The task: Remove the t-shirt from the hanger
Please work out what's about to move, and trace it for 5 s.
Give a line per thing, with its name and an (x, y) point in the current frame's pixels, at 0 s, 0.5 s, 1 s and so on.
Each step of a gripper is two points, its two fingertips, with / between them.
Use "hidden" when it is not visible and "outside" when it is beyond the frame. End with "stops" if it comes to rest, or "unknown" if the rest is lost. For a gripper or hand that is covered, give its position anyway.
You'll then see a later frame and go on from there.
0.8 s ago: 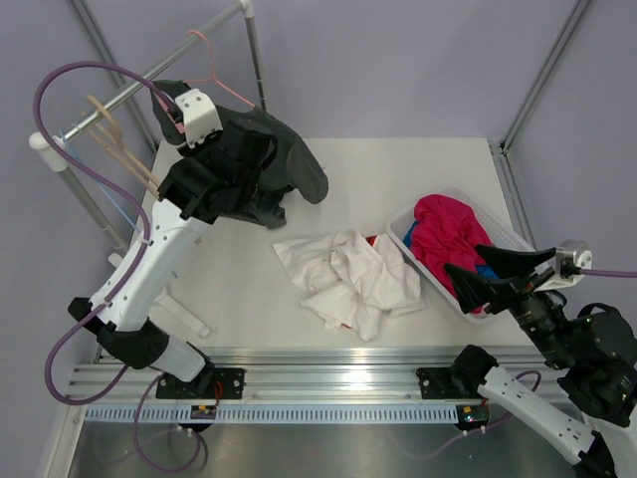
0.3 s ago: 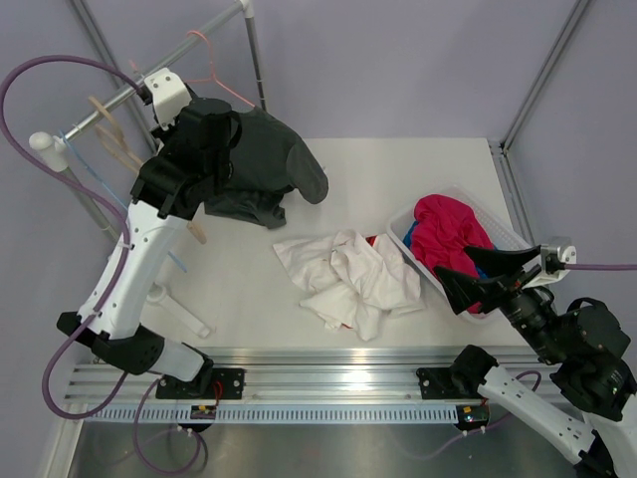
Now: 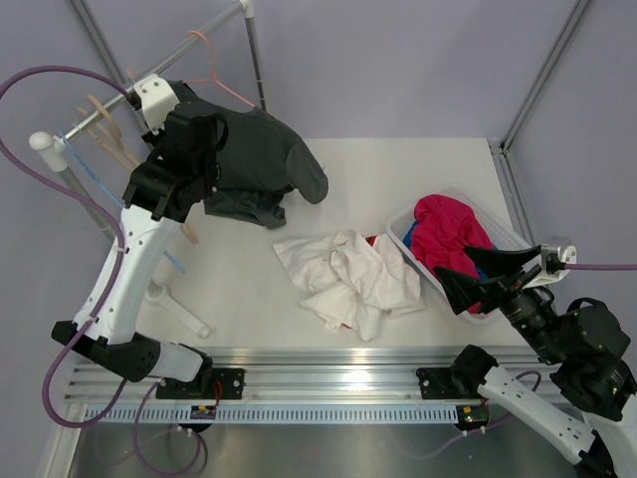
white t-shirt: (351, 281) (351, 281) (351, 281) (351, 281) (351, 281) (392, 253) (447, 216) (477, 207) (471, 232) (470, 249) (472, 250)
blue wire hanger: (120, 205) (110, 207) (107, 207) (111, 210) (114, 208) (115, 205) (117, 201) (120, 196) (118, 191) stops
robot's left gripper: (176, 139)/(176, 139) (160, 152)/(201, 129) (211, 175)/(250, 168) (264, 243)/(295, 253) (282, 263)/(306, 277) (269, 260)/(293, 271) stops
robot's right gripper: (436, 264)/(464, 245) (435, 265)/(464, 245) (405, 249)/(438, 240) (360, 258)/(393, 250) (341, 278)/(373, 273) (349, 272)/(354, 271) (401, 198)/(406, 197) (503, 202)/(509, 204) (480, 240)/(485, 242) (477, 261)/(480, 265) (485, 239)/(499, 260)

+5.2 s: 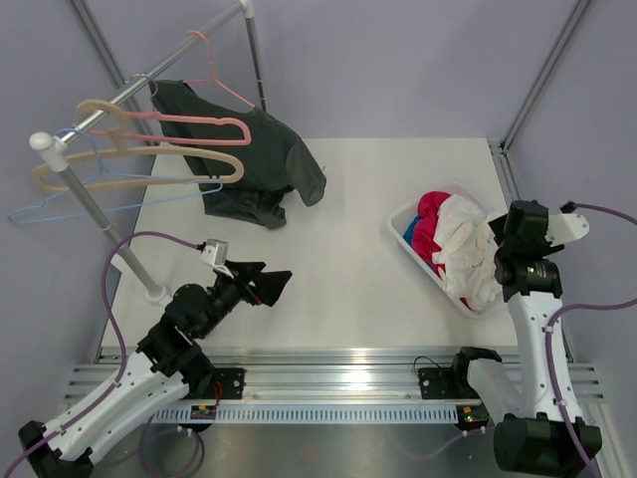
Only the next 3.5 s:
robot's left gripper: (266, 263)/(290, 271) (266, 263)/(290, 271) (267, 264)/(291, 272) (268, 264)/(291, 272) (267, 264)/(291, 271) (284, 239)/(311, 253) (298, 252)/(326, 275) (292, 251)/(321, 273)
robot's right gripper: (506, 221)/(521, 244) (461, 248)/(461, 248) (467, 266)/(467, 266) (476, 266)/(476, 266) (502, 217)/(522, 247) (423, 221)/(456, 234) (390, 256)/(424, 255) (394, 260)/(425, 253)

